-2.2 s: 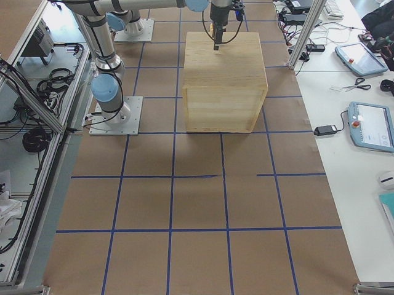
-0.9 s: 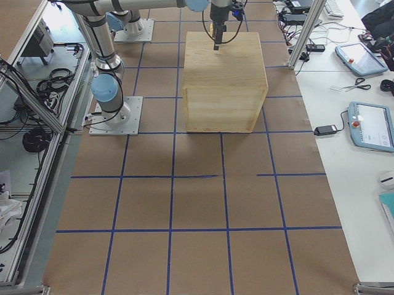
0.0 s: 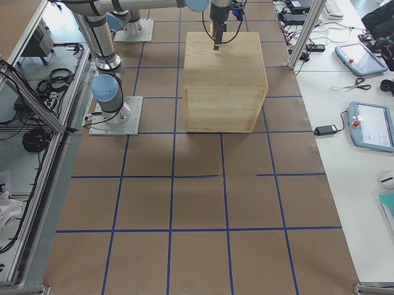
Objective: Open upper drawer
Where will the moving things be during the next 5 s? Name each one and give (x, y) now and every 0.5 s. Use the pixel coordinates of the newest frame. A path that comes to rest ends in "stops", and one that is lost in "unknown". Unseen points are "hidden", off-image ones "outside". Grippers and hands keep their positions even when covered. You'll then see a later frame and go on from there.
wooden upper drawer: hidden hidden (223, 49) (223, 46) (222, 42) (222, 39) (222, 35) stops

